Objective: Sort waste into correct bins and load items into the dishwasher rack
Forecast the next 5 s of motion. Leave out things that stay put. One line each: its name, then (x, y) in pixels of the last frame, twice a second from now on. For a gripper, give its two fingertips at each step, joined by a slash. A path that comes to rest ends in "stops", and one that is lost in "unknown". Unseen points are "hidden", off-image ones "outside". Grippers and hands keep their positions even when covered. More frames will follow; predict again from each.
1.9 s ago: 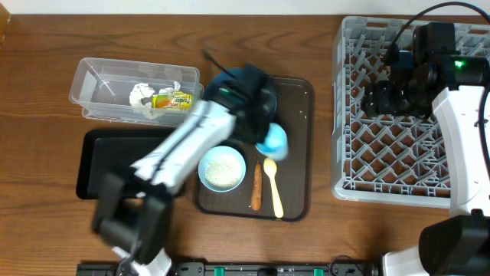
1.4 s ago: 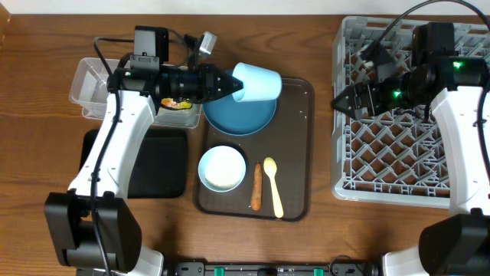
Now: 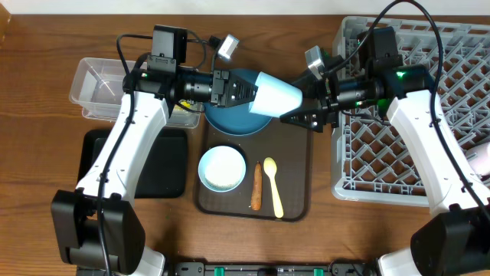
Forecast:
light blue cup: (276, 96) (274, 93) (273, 93) (296, 94) (371, 97) (451, 118) (462, 140) (452, 154) (448, 156) (448, 156) hidden
robot's left gripper: (262, 94)/(262, 94) (261, 93)/(261, 94) (258, 93)/(261, 94) (213, 117)/(228, 114) (172, 112)/(192, 110) (170, 113)/(191, 110) stops
robot's right gripper: (281, 117)/(278, 94) (280, 114)/(277, 89) (278, 112)/(277, 90) (294, 112)/(307, 102) (380, 97)/(403, 97) (450, 121)/(475, 132) (459, 138)/(483, 151) (444, 150)/(466, 162) (436, 143)/(468, 162) (432, 127)/(461, 145) (347, 77)/(374, 76)

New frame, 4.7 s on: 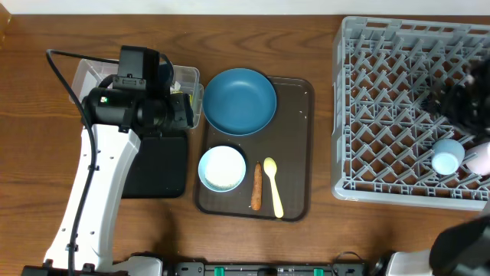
dark blue plate: (240, 101) (240, 101) (239, 101) hidden hidden hidden hidden hidden hidden hidden (481, 69)
robot's right gripper: (417, 98)/(444, 112) (298, 82)/(323, 74) (261, 104)/(280, 99) (281, 106)/(281, 106) (381, 33)/(381, 33) outside outside outside outside outside (488, 62)/outside

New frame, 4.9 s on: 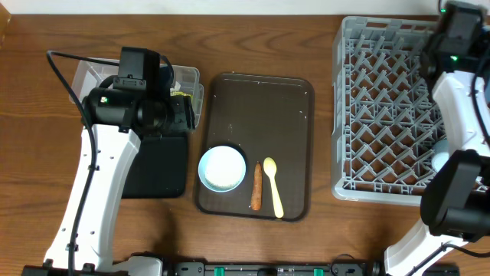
dark blue plate: (484, 69) (474, 69) hidden (411, 88) stops
light blue bowl: (222, 169) (222, 169) (222, 169) (222, 169) (222, 169) (222, 169) (222, 169) (222, 169) (222, 169) (222, 165) (212, 160)
white rice: (223, 171) (223, 171) (223, 171) (223, 171) (223, 171) (223, 171) (223, 171) (223, 171) (223, 171) (222, 167) (212, 162)
robot's left gripper: (168, 117)/(193, 114) (168, 117)/(193, 114) (168, 117)/(193, 114) (168, 117)/(193, 114) (165, 121)/(190, 118) (163, 130)/(189, 126) (201, 147)/(225, 147) (237, 159)/(259, 160) (245, 166)/(257, 166) (249, 166)/(250, 166) (242, 158)/(243, 158)
robot's right gripper: outside (459, 85)/(487, 77) (420, 66)/(462, 61) (365, 88)/(395, 81) (294, 116)/(315, 104) (272, 135)/(294, 126) (304, 126)/(331, 120) stops

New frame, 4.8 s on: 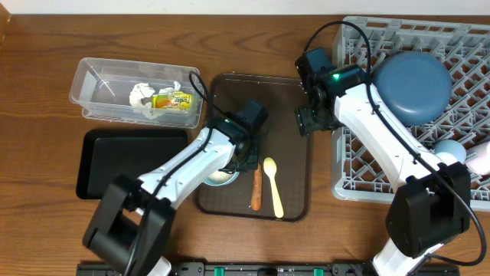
light blue bowl: (217, 163) (203, 155) (176, 152) (155, 150) (153, 148) (149, 146) (150, 149) (148, 146) (145, 143) (158, 139) (189, 127)
white rice: (218, 166) (204, 157) (173, 158) (149, 161) (150, 172) stops
robot's left gripper: (244, 163)/(244, 163) (226, 148)/(227, 148) (179, 135)/(180, 135) (157, 135)/(157, 135) (146, 138)/(146, 138) (141, 137)/(141, 136) (143, 141)/(143, 140) (138, 134)/(138, 133) (138, 133)/(137, 132) (147, 130)/(147, 130) (204, 120)/(205, 120)
robot's right gripper: (307, 127)/(334, 121) (307, 127)/(335, 121) (308, 128)/(336, 121) (309, 128)/(337, 121) (309, 128)/(337, 121) (309, 128)/(337, 121) (309, 128)/(337, 121) (309, 128)/(337, 122) (309, 128)/(337, 122) (309, 128)/(337, 122) (329, 115)/(360, 114)

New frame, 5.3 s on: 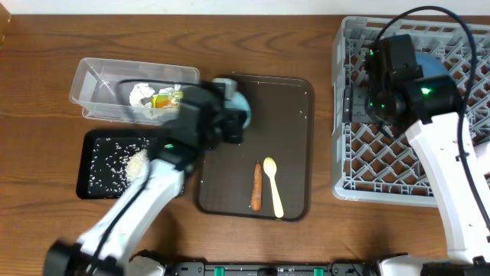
light blue bowl: (229, 110) (260, 124) (281, 131) (281, 127) (276, 122) (281, 122) (321, 93) (375, 57) hidden hidden hidden
robot's left gripper: (251, 111)/(252, 111) (274, 122)/(280, 124) (226, 128)/(241, 128) (178, 143)/(196, 137) stops
robot's right gripper: (348, 108)/(383, 109) (346, 107)/(383, 109) (326, 102)/(360, 102) (294, 119)/(314, 117) (291, 123)/(304, 121) (298, 124)/(298, 124) (336, 82)/(336, 82) (477, 49)/(477, 49) outside outside outside

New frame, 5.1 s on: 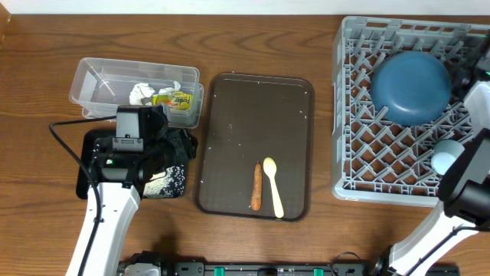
yellow plastic spoon: (273, 187) (273, 187) (273, 187) (273, 187) (273, 187) (273, 187) (276, 187) (287, 186) stops
robot's left gripper: (178, 144)/(196, 139) (178, 144)/(196, 139) (178, 144)/(196, 139) (171, 151)/(190, 145) (168, 154)/(187, 147) stops
robot's right gripper: outside (479, 99)/outside (460, 89)/outside (353, 99)/(378, 95) (277, 156)/(299, 143) (267, 184)/(289, 171) (275, 194)/(290, 188) (289, 196)/(294, 195) (291, 198)/(294, 197) (289, 186)/(290, 186) (284, 170)/(301, 166)

